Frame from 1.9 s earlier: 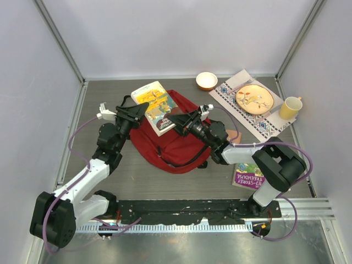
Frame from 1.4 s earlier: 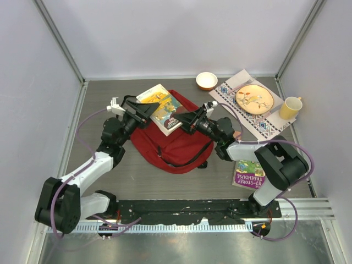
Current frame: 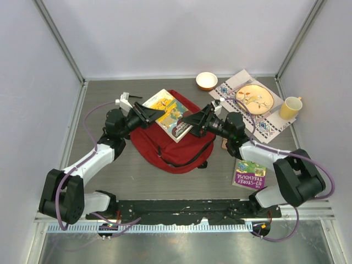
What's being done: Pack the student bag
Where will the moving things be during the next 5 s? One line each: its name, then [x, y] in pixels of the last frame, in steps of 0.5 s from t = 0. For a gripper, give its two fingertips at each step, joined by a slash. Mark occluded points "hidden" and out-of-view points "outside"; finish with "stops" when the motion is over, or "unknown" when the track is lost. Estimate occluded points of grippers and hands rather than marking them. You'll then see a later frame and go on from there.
yellow illustrated book: [170, 116] [170, 112] [171, 109] [182, 111] [224, 111] [261, 108] [263, 107] [256, 108] [254, 108] [248, 112] [232, 122]
robot's left gripper: [162, 113]/[163, 111] [162, 111]/[163, 109] [164, 108]/[165, 106] [165, 113]/[166, 108] [174, 119]/[189, 118] [195, 137]/[211, 144] [193, 139]/[210, 146] [196, 141]/[209, 147] [201, 146]/[203, 147] [194, 138]/[194, 138] [175, 110]/[176, 110]
robot's right gripper: [181, 120]/[182, 127] [180, 126]/[184, 135] [178, 117]/[181, 124] [181, 119]/[182, 121] [223, 124]/[226, 126] [261, 118]/[265, 121] [256, 119]/[260, 122] [250, 119]/[255, 122] [249, 119]/[254, 122] [247, 120]/[251, 123] [232, 133]/[236, 136]

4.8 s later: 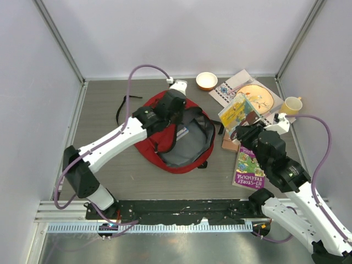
yellow illustrated book: [240, 117] [214, 133] [192, 135] [187, 132] hidden hidden hidden [172, 124] [171, 125] hidden hidden
robot's left gripper: [181, 115]/[181, 115] [176, 108]/[176, 108] [181, 112]/[181, 112] [181, 113]/[181, 113] [182, 116]/[182, 116] [182, 117]/[183, 117] [182, 117]/[183, 117] [183, 118]/[183, 118] [177, 123]/[179, 123] [188, 132]/[204, 137] [219, 143]/[234, 149]
robot's right gripper: [238, 127]/[242, 130] [217, 140]/[220, 143] [194, 139]/[196, 142] [189, 132]/[190, 135] [175, 130]/[177, 133] [168, 127]/[173, 135] [174, 139]/[180, 144] [171, 134]/[171, 135] [189, 131]/[196, 136] [242, 131]/[255, 146] [269, 156]/[278, 175]

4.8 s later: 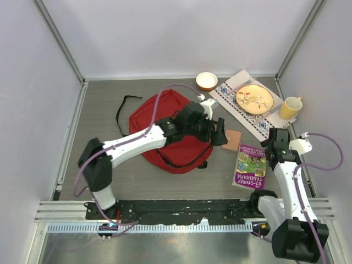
purple paperback book: [250, 167] [249, 166] [245, 164] [243, 163] [244, 162] [245, 161] [249, 153] [232, 130] [219, 119] [212, 115] [207, 117]
tan leather wallet: [232, 140] [231, 140] [229, 138] [227, 137] [227, 137] [227, 137] hidden hidden [225, 135] stops
robot's left gripper: [211, 136]/[227, 142] [226, 153]/[241, 157] [227, 161]/[242, 163] [232, 162]/[237, 162] [234, 161]/[239, 161] [240, 160]/[240, 160] [242, 158]/[243, 158] [225, 126]/[226, 126] [205, 118]/[206, 118] [202, 119]/[202, 119] [190, 118]/[203, 117]
robot's right gripper: [268, 148]/[279, 166] [259, 157]/[268, 175] [250, 152]/[257, 168] [250, 152]/[258, 168] [250, 152]/[258, 168] [251, 152]/[258, 168] [261, 132]/[271, 149] [255, 109]/[266, 120] [232, 113]/[239, 120] [210, 118]/[214, 122] [210, 117]/[211, 118]

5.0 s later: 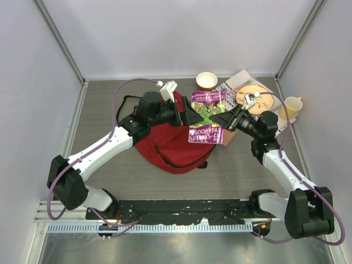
purple paperback book: [207, 117] [204, 117] [202, 118] [202, 118] [194, 119] [178, 120] [165, 122] [161, 119] [163, 116] [163, 115] [172, 114]
robot's left gripper: [189, 118]/[202, 117] [186, 105]/[197, 102] [191, 108]/[199, 105] [190, 109]/[199, 106] [195, 108]/[199, 106] [185, 108]/[188, 107] [151, 114]/[154, 112] [152, 110]/[155, 108] [155, 110]/[156, 108] [154, 108]/[155, 106] [153, 109]/[154, 106]
robot's right gripper: [210, 117]/[211, 118] [207, 116]/[206, 118] [206, 116]/[205, 119] [206, 117]/[204, 119] [205, 118]/[204, 120] [206, 112]/[209, 115] [196, 130]/[201, 135] [178, 134]/[182, 140] [170, 133]/[173, 137] [171, 128]/[173, 131] [172, 124]/[173, 127]

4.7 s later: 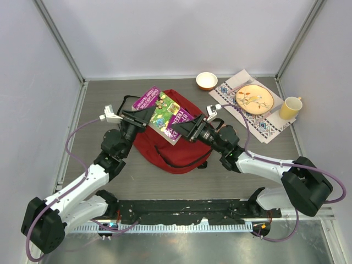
purple paperback book: [163, 115] [181, 113] [198, 110] [226, 110] [254, 114] [250, 117] [248, 117] [249, 119] [239, 122] [217, 128] [196, 133]
robot's left gripper: [153, 109]/[154, 106] [153, 110]/[154, 108] [155, 117]/[159, 108] [172, 126]/[188, 124] [193, 147]/[208, 155] [198, 153]/[209, 160] [200, 154]/[204, 157] [199, 151]/[199, 151] [172, 117]/[173, 117] [171, 113]/[171, 113] [174, 112]/[174, 112]
robot's right gripper: [171, 125]/[173, 128] [173, 122]/[174, 125] [177, 122]/[178, 124] [234, 116]/[238, 119] [252, 121]/[256, 124] [246, 123]/[250, 126] [246, 123]/[250, 126] [246, 123]/[250, 126] [243, 125]/[247, 128] [213, 138]/[216, 140] [200, 135]/[202, 137]

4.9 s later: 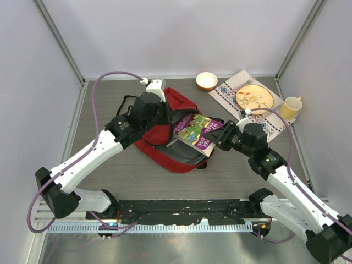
purple paperback book: [197, 134] [189, 132] [184, 131] [178, 128] [175, 129] hidden hidden hidden hidden [169, 123] hidden
robot's left gripper: [174, 112]/[174, 112] [176, 112]/[176, 112] [176, 111]/[176, 111] [180, 113]/[180, 113] [180, 116]/[180, 116] [180, 117]/[180, 117] [181, 118]/[181, 118] [182, 119]/[182, 119] [182, 120]/[183, 120] [183, 121]/[183, 121] [193, 137]/[197, 137]
robot's right gripper: [203, 135]/[206, 137] [191, 132]/[193, 135] [189, 133]/[191, 136] [180, 129]/[182, 132] [176, 128]/[180, 134] [178, 139]/[185, 145] [179, 139]/[181, 141] [173, 125]/[174, 128] [176, 127]/[180, 135] [185, 129]/[192, 137] [220, 136]/[230, 147]

